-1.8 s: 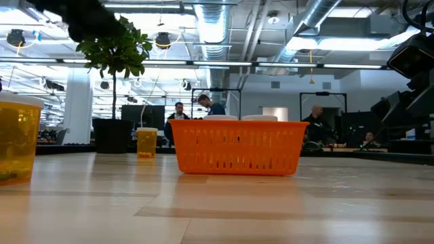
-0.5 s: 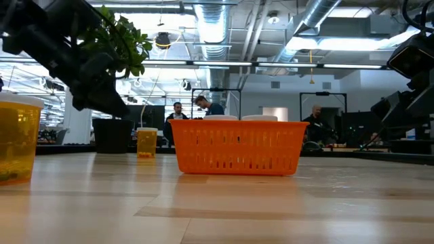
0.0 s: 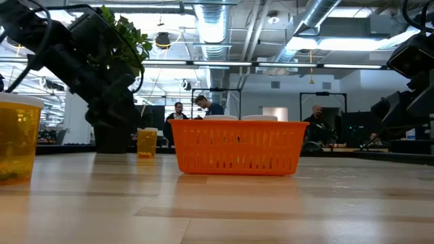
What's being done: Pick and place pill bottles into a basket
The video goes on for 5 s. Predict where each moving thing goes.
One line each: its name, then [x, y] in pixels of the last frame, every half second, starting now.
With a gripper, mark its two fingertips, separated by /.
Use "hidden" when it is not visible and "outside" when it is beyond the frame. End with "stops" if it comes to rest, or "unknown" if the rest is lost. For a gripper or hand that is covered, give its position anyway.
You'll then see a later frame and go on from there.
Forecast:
amber pill bottle with white cap: [146, 142] [157, 143] [157, 143] [160, 143] [170, 140] [184, 123] [198, 107] [195, 82] [188, 56] [193, 42] [216, 45]
robot's left gripper: [139, 130]/[148, 126] [150, 142]/[161, 138] [147, 137]/[159, 137] [160, 140]/[171, 138] [171, 137]/[180, 135] [176, 134]/[184, 131] [202, 107]/[209, 101] [208, 67]/[214, 55] [203, 48]/[206, 29] [198, 47]/[198, 25] [232, 47]/[235, 22]

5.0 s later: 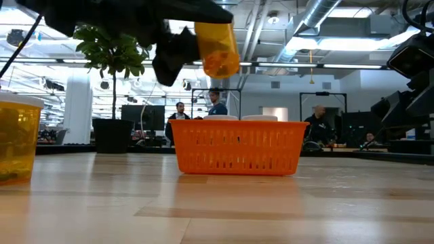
amber pill bottle with white cap: [216, 45] [215, 75] [209, 106] [205, 126] [204, 142] stops
robot's left gripper: [232, 47]/[235, 22] [229, 74]/[234, 56] [222, 111]/[227, 100] [218, 116]/[224, 105] [218, 115]/[223, 101] [207, 72]/[210, 54] [160, 47]/[155, 29] [93, 34]/[72, 14] [28, 42]/outside outside outside

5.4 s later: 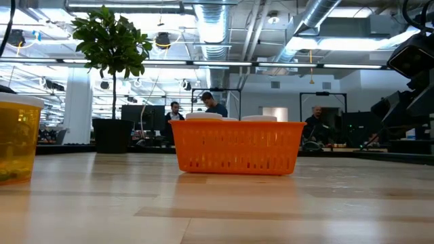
amber pill bottle with white cap: [14, 138] [15, 138] [20, 139] [40, 137] [60, 134] [95, 123] [180, 82] [235, 70] [264, 73] [254, 90] [243, 105]
robot's left gripper: outside [4, 145]/outside [47, 152]/outside [85, 138]/[34, 128] [98, 138]/[69, 132] [137, 126]/[118, 116] [221, 72]/[217, 57] [254, 83]/[258, 71] [287, 74]/[294, 58] [278, 91]/[287, 77] [267, 109]/[278, 94]

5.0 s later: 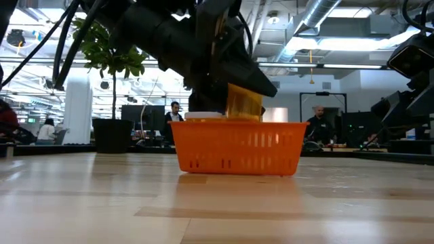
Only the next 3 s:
amber pill bottle with white cap: [243, 105] [243, 112] [243, 120] [242, 131] [241, 143] stops
robot's left gripper: [267, 109]/[278, 94] [265, 110]/[274, 101] [263, 113]/[273, 104] [264, 103]/[279, 92] [250, 69]/[262, 55] [232, 46]/[241, 31] [201, 35]/[207, 17]

